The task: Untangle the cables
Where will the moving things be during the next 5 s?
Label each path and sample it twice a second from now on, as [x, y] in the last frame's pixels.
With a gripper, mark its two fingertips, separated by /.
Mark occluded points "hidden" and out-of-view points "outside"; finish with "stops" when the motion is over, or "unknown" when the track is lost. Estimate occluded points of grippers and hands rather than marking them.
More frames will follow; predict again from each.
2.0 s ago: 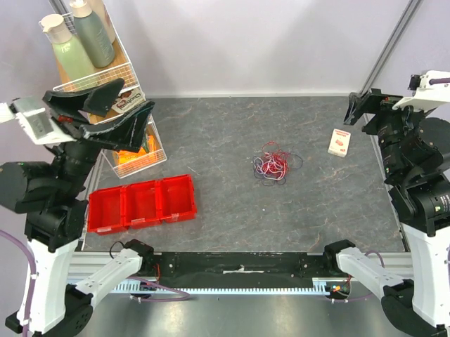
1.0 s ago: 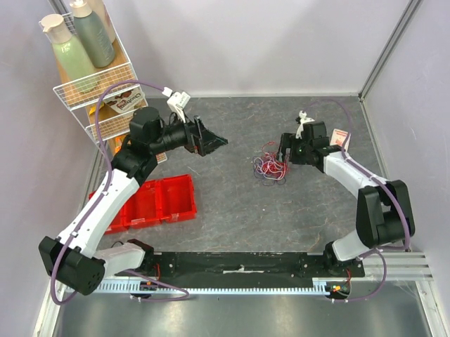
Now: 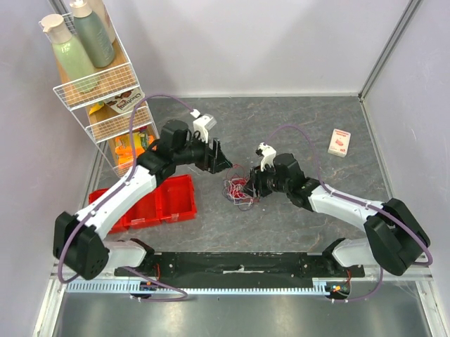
red cable: [238, 180] [239, 181] [239, 181] [243, 177] [244, 169] [235, 169] [208, 161] [186, 160] [176, 164] [165, 171] [159, 173]
dark purple cable: [249, 191] [249, 191] [249, 191] [250, 191] [255, 190] [261, 188] [255, 191] stops
robot's left gripper: [221, 159]/[232, 165] [230, 166]/[242, 167] [232, 167]/[243, 167] [241, 166]/[241, 166] [243, 149]/[243, 149] [230, 155]/[230, 155] [197, 141]/[197, 141] [175, 148]/[175, 148] [165, 155]/[165, 155] [155, 161]/[155, 161] [153, 170]/[153, 170]
robot's right gripper: [242, 190]/[249, 186] [250, 192]/[250, 192] [251, 195]/[251, 195] [248, 196]/[257, 192] [245, 180]/[261, 175] [235, 175]/[250, 169] [241, 184]/[260, 182] [240, 191]/[257, 187] [241, 192]/[258, 187] [243, 194]/[260, 189] [241, 197]/[258, 192]

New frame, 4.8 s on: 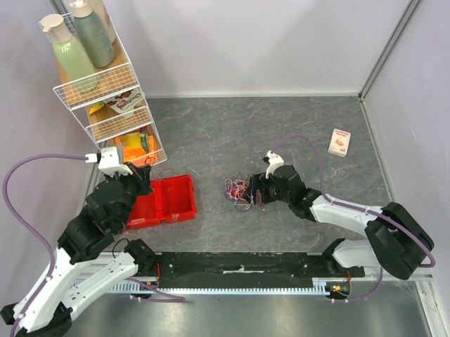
red cable: [159, 173] hidden hidden hidden hidden [174, 201] stops
red cable: [247, 192] [247, 192] [247, 192] [249, 192] [251, 192] [252, 190] [259, 151] [272, 135] [262, 155] [250, 172] [242, 182]
dark purple cable: [255, 191] [255, 191] [255, 191] [256, 190] [258, 190] [264, 192] [270, 198] stops
robot's left gripper: [150, 165]/[150, 165] [169, 188]/[169, 188] [161, 203]/[169, 199] [176, 177]/[192, 173] [234, 170]/[246, 171] [242, 181]/[248, 182] [243, 192]/[249, 192] [237, 178]/[247, 180] [227, 159]/[237, 177] [240, 168]/[243, 187] [243, 181]/[243, 181]
robot's right gripper: [242, 195]/[259, 190] [240, 195]/[257, 190] [244, 195]/[261, 189] [249, 197]/[265, 192] [259, 186]/[272, 183] [262, 182]/[262, 182] [270, 136]/[270, 136] [295, 115]/[295, 115] [264, 161]/[264, 161] [250, 171]/[250, 171] [248, 174]/[248, 174]

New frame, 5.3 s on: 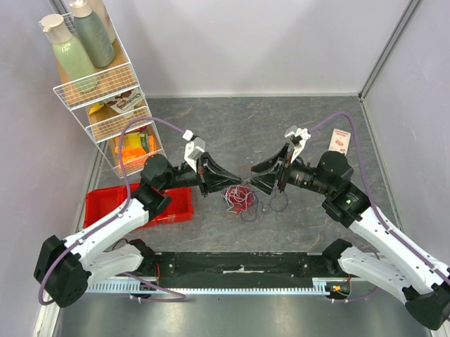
red cable: [241, 183] [214, 178] [178, 176] [176, 188] [179, 187] stops
robot's left gripper: [241, 180]/[241, 180] [204, 157]/[204, 157] [178, 168]/[178, 168] [171, 193]/[171, 193] [165, 201]/[179, 192] [167, 178]/[186, 173] [183, 155]/[199, 153] [182, 169]/[192, 169] [184, 161]/[184, 161] [170, 161]/[188, 160] [180, 168]/[182, 168]
robot's right gripper: [245, 179]/[251, 168] [259, 171]/[278, 163] [258, 175]/[277, 168] [258, 179]/[277, 172] [257, 182]/[275, 175] [253, 186]/[271, 181] stops

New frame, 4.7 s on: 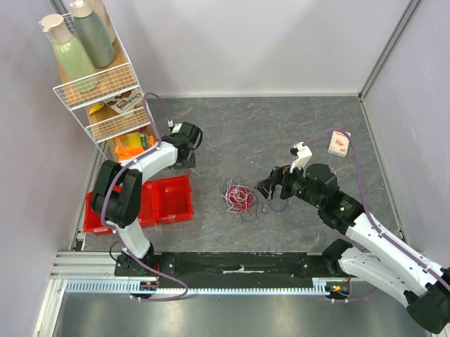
red cable: [181, 184] [178, 185] hidden hidden [175, 202] stops
dark purple cable: [271, 200] [271, 200] [271, 200] [271, 200] [271, 200] [271, 200] [271, 200] [269, 197] [263, 184] [278, 144] [289, 147]
robot's left gripper: [172, 167]/[186, 166] [178, 166]/[178, 166] [168, 184]/[168, 184] [167, 203]/[176, 201] [162, 189]/[183, 185] [192, 171]/[207, 173] [240, 186]/[251, 189] [238, 192]/[246, 194] [236, 194]/[243, 196] [235, 195]/[242, 197] [231, 186]/[243, 190]
robot's right gripper: [255, 185]/[272, 179] [255, 185]/[273, 179] [253, 187]/[271, 181] [251, 186]/[268, 181] [251, 187]/[268, 182] [248, 199]/[263, 195] [257, 195]/[272, 196] [259, 186]/[270, 194] [264, 184]/[264, 184] [279, 133]/[279, 133] [302, 127]/[302, 127]

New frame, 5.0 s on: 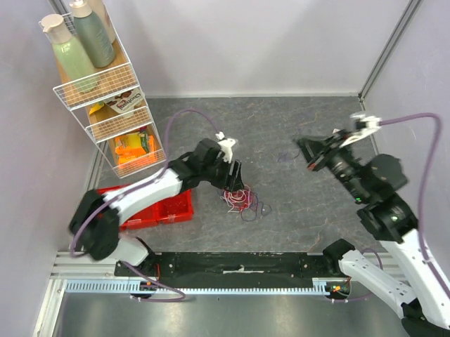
dark purple cable: [290, 147] [251, 192] [241, 187] [243, 182] [209, 185] hidden hidden hidden hidden [139, 209] hidden
robot's left gripper: [231, 182]/[243, 187] [234, 167]/[243, 184] [238, 174]/[244, 191] [238, 180]/[238, 180] [187, 156]/[187, 156] [132, 178]/[132, 178] [139, 189]/[139, 189] [138, 201]/[150, 189] [158, 179]/[171, 169] [235, 173]/[243, 172] [234, 186]/[241, 184]
robot's right gripper: [293, 135]/[293, 135] [253, 187]/[253, 187] [239, 195]/[239, 195] [233, 202]/[237, 194] [244, 191]/[262, 178] [249, 191]/[267, 178] [251, 192]/[269, 179] [250, 194]/[267, 181] [248, 196]/[267, 188] [253, 204]/[260, 201] [252, 202]/[253, 201]

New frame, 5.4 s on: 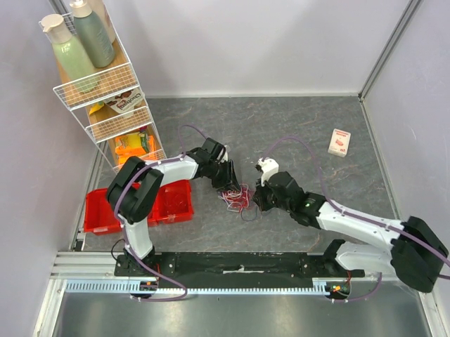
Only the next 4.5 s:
long red cable: [240, 197] [265, 184] [311, 173] [332, 171] [334, 157] [302, 174] [264, 205] [252, 212] stops
robot's left gripper: [235, 192]/[240, 191] [235, 192]/[240, 190] [233, 190]/[238, 189] [232, 190]/[238, 188] [229, 188]/[236, 186] [226, 182]/[235, 181] [223, 168]/[235, 169] [226, 178]/[235, 179] [233, 183]/[235, 184] [231, 173]/[231, 173]
robot's right gripper: [252, 197]/[252, 197] [287, 151]/[287, 151] [389, 144]/[389, 144] outside outside [398, 90]/[398, 90] [298, 189]/[298, 189] [272, 196]/[288, 193] [252, 197]/[267, 193] [239, 194]/[255, 190]

